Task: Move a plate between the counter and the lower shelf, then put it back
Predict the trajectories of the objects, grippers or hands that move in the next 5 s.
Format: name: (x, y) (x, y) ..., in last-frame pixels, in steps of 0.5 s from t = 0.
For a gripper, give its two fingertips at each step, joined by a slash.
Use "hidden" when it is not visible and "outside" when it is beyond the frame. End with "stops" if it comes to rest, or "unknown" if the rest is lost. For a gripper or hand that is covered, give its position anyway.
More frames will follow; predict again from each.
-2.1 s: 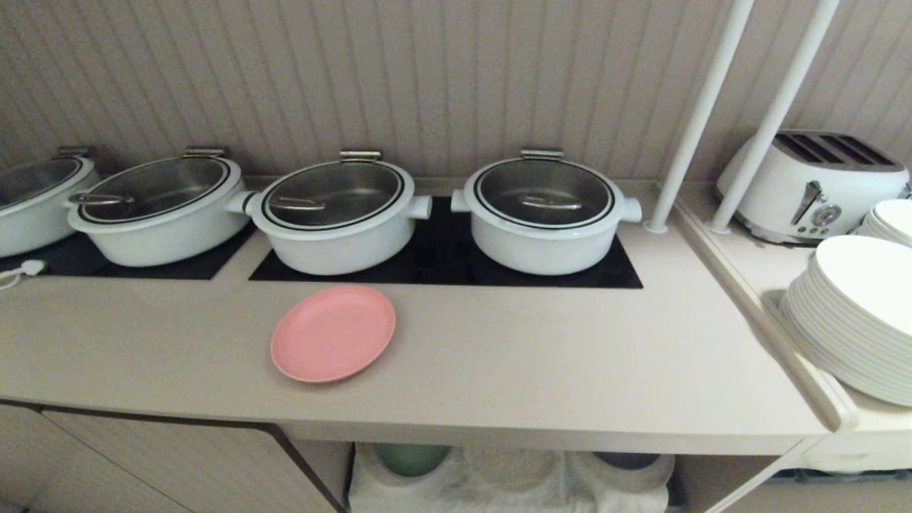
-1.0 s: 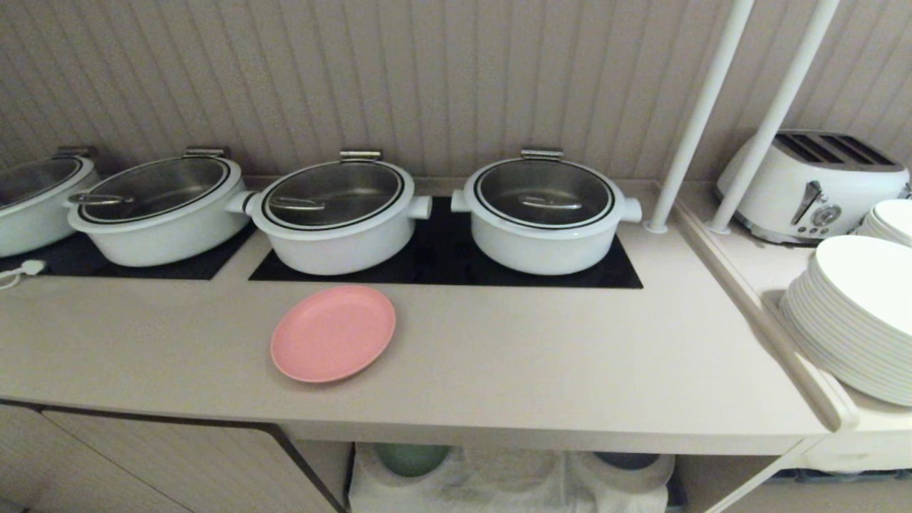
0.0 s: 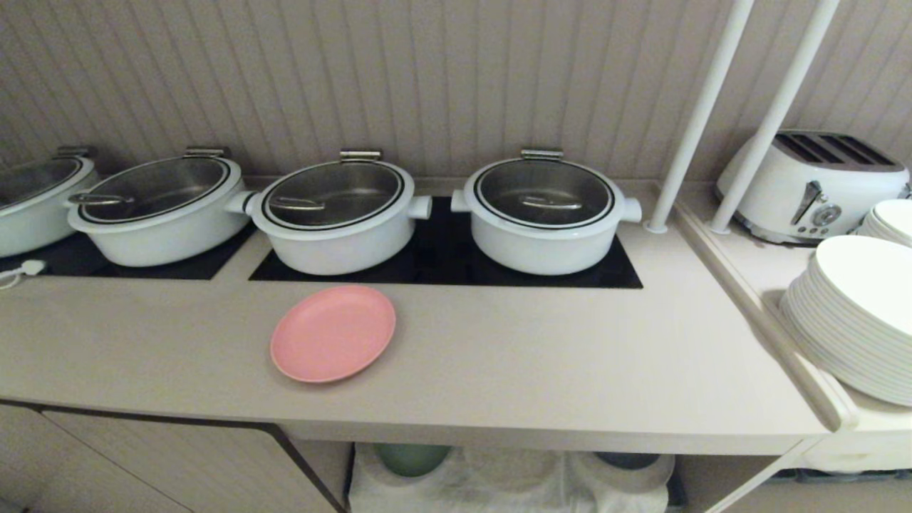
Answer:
pink plate: (333, 333) (366, 333) (416, 334) (475, 335) (535, 336) (581, 336) stops

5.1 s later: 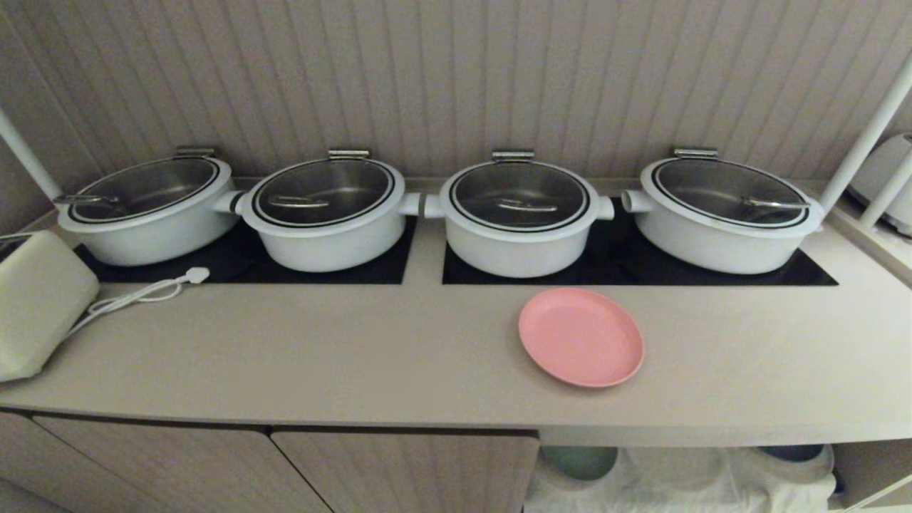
robot's right gripper: outside outside outside (892, 357)/(896, 358) (787, 349)/(790, 350) (693, 328)/(696, 329) (666, 325)/(668, 325) (656, 337)/(669, 338) (635, 334)/(675, 337) (624, 344)/(672, 346) (615, 350)/(667, 349)

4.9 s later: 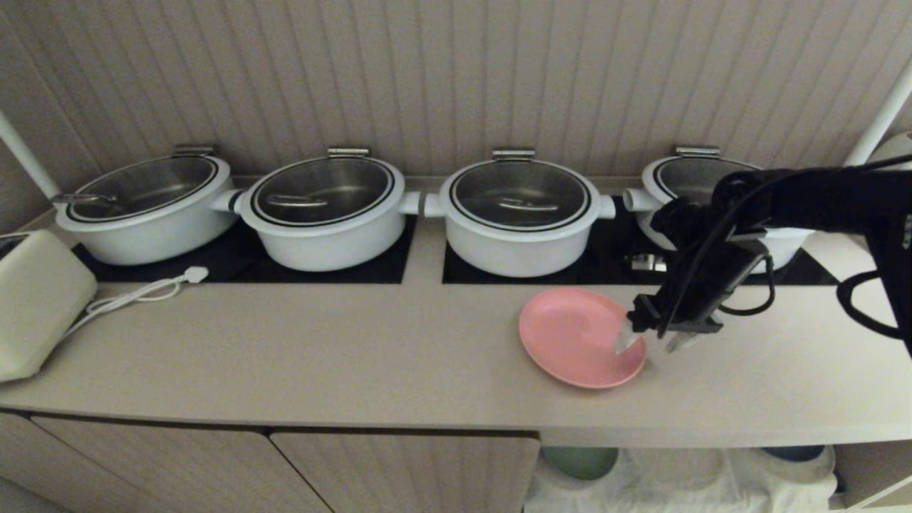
pink plate: (581, 336) (581, 336) (581, 336) (581, 336) (581, 336) (581, 336) (575, 341) (574, 352) (575, 355) (578, 347) (583, 352)
robot's right gripper: (619, 350)/(671, 351) (607, 354)/(659, 352) (603, 351)/(655, 349) (603, 349)/(657, 349) (603, 350)/(657, 350) (602, 350)/(656, 350) (620, 351)/(639, 351) (628, 350)/(632, 350) (630, 349)/(634, 349) (636, 339)/(639, 339) (645, 348)/(648, 348)

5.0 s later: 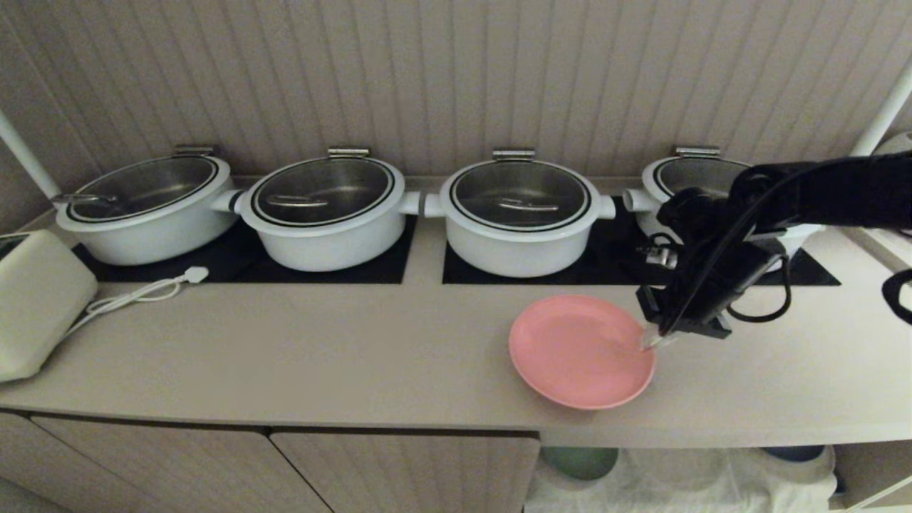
pink plate: (583, 352) (595, 358) (621, 386) (663, 447) (704, 503) (727, 512) (738, 512) hidden hidden hidden hidden
robot's right gripper: (645, 348)/(648, 348) (662, 355)/(666, 356) (695, 385)/(699, 386) (750, 445)/(755, 446) outside outside outside outside outside stops

